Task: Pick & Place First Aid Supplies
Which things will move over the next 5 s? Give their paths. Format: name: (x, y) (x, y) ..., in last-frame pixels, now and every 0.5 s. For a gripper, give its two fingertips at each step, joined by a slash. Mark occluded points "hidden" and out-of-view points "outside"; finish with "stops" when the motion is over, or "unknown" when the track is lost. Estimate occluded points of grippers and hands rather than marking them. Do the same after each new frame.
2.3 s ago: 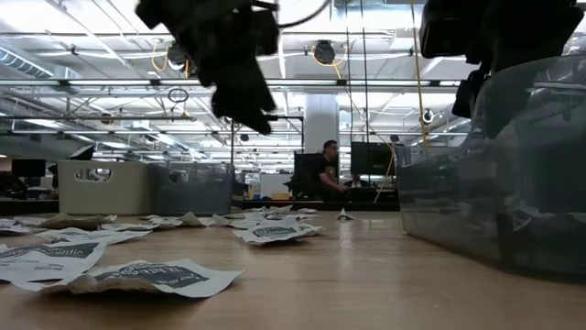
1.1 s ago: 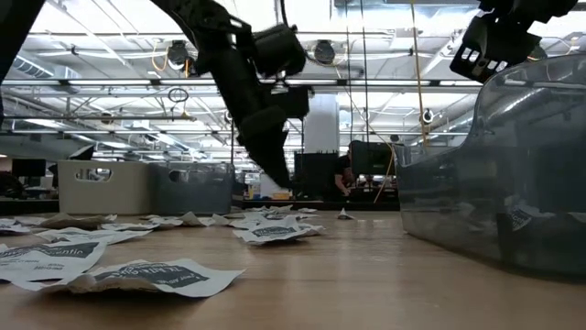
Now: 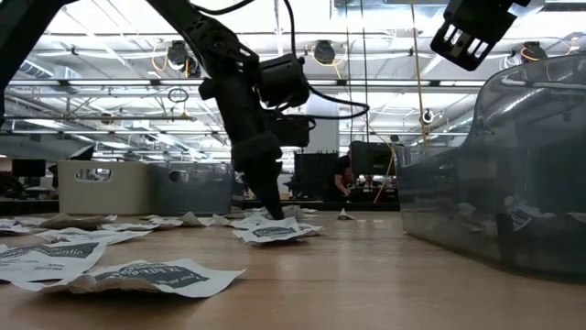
white first aid packet: (277, 221) (337, 134) (384, 25) (383, 13) (389, 7) (418, 23) (461, 70) (513, 137) (527, 176) (529, 194) (529, 194)
robot's left gripper: (271, 226)/(271, 226) (336, 136)/(336, 136) (380, 25)/(380, 24) outside outside (374, 18)/outside (355, 24)/outside (351, 13)/outside outside (282, 95)/(278, 66) (242, 144)/(230, 137)
robot's right gripper: outside/(457, 15) (419, 6)/(405, 32) outside/(400, 21) outside outside/(380, 9) (407, 3)/(407, 3) (479, 78)/(479, 78) (492, 143)/(492, 143) (508, 155)/(500, 161) (508, 141)/(491, 158) (467, 75)/(456, 99)

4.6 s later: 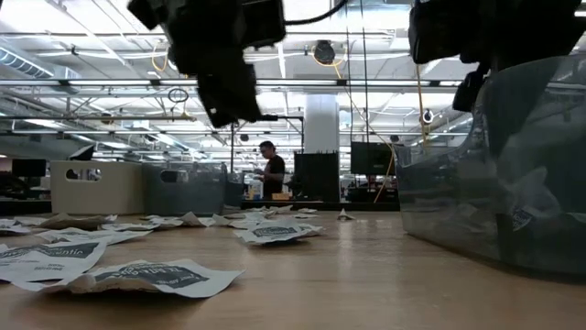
white first aid packet: (249, 222) (249, 222) (249, 222) (252, 219) (255, 213) (274, 146) (277, 117) (286, 125) (285, 126) (276, 146) (264, 215)
white packet with blue label: (217, 221) (217, 221) (217, 221) (220, 220) (222, 217) (239, 170) (242, 145) (252, 155) (249, 155) (243, 170) (235, 221)
robot's left gripper: (264, 114)/(257, 93) (243, 143)/(231, 137) (264, 170)/(249, 169) (260, 226)/(242, 232) (254, 226)/(250, 228) (267, 131)/(266, 130) (270, 93)/(270, 93) (278, 131)/(277, 130) (278, 130)/(278, 128) (273, 133)/(273, 132) (273, 134)/(272, 132)
robot's right gripper: (502, 134)/(486, 152) (460, 58)/(450, 85) (457, 28)/(446, 61) (449, 21)/(439, 53) (447, 18)/(437, 51) stops

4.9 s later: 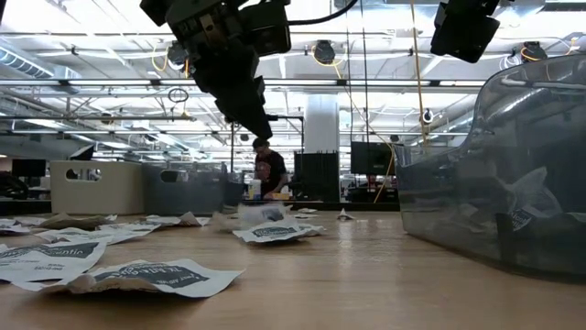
white first aid packet: (264, 214) (266, 215) (269, 215) (272, 215) (277, 183) (278, 196) (281, 209) (284, 221) (306, 151) (324, 64) (324, 5)
white packet with blue label: (235, 221) (233, 222) (232, 224) (243, 220) (245, 185) (242, 198) (237, 211) (232, 224) stops
robot's left gripper: (273, 135)/(271, 131) (266, 157)/(263, 153) (265, 217)/(263, 218) (262, 230)/(262, 231) (268, 187)/(268, 187) (264, 211)/(263, 211) (276, 206)/(273, 206) (288, 223)/(288, 224) (273, 217)/(273, 217) (332, 59)/(332, 59) outside
robot's right gripper: (446, 17)/(434, 50) (446, 17)/(434, 50) (442, 11)/(430, 45) (441, 8)/(429, 43) (442, 8)/(429, 43) (441, 8)/(427, 42) (441, 8)/(427, 42) (441, 8)/(428, 42) (436, 11)/(425, 44) outside/(399, 29) outside

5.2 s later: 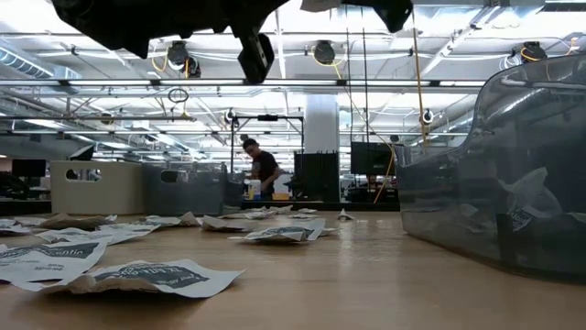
white first aid packet: (322, 0) (328, 0) (420, 53) (513, 105) (548, 156) (551, 195) stops
white packet with blue label: (232, 224) (232, 224) (232, 224) (232, 224) (232, 224) (232, 224) (232, 224) (232, 224) (229, 224) (226, 224) (266, 173)
robot's left gripper: outside outside outside outside outside (319, 16)/outside (271, 111)/(274, 96) (245, 139)/(246, 130) (237, 218)/(238, 217) (230, 237)/(230, 238) (281, 168)/(281, 168)
robot's right gripper: outside outside (380, 4)/(380, 4) (503, 84)/(503, 84) (517, 118)/(517, 118) (521, 86)/(494, 122) (498, 18)/(466, 67) (497, 12)/(464, 61) (497, 10)/(465, 60) (492, 1)/(460, 53) outside/(457, 50)

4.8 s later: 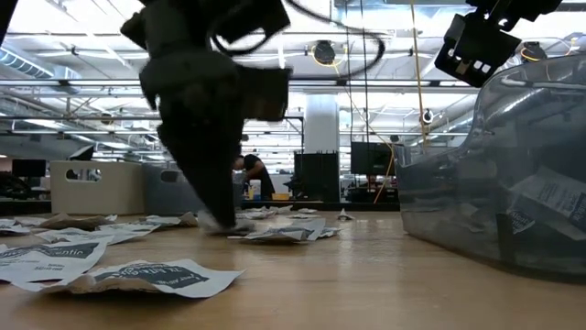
white packet with blue label: (226, 223) (325, 98) (322, 22) (322, 23) (345, 34) (367, 46) (469, 105) (505, 171) (503, 205) stops
robot's left gripper: (239, 221)/(239, 221) (333, 74)/(333, 74) outside outside outside (326, 2)/outside (327, 14)/outside (326, 12)/outside (324, 19)/outside (224, 133)/(222, 120) (153, 171)/(148, 166)
robot's right gripper: outside/(459, 51) outside/(452, 45) outside outside/(331, 11) outside (365, 25)/(365, 25) (468, 73)/(468, 73) (486, 138)/(486, 138) (490, 113)/(476, 137) (493, 105)/(473, 141) (481, 91)/(462, 130)

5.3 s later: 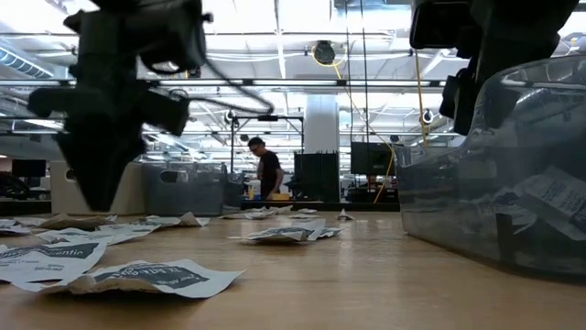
small white packet: (99, 220) (138, 184) (177, 148) (212, 108) (229, 50) (293, 9) (304, 9) (324, 16) (380, 58) (455, 98) (515, 131)
robot's left gripper: (104, 212)/(96, 213) (88, 228)/(79, 229) (98, 213)/(98, 213) (227, 105)/(227, 105) (234, 45)/(234, 45) (295, 5)/(295, 5) (316, 2)/(316, 2) (315, 2)/(315, 2) (310, 20)/(311, 5) (309, 24)/(310, 8) (309, 25)/(310, 9)
robot's right gripper: (479, 87)/(459, 128) (469, 74)/(450, 118) (459, 60)/(440, 106) (452, 46)/(426, 91) outside/(357, 38) outside/(323, 19) outside/(320, 13) outside (369, 38)/(369, 38) (467, 72)/(467, 72) (526, 128)/(526, 128)

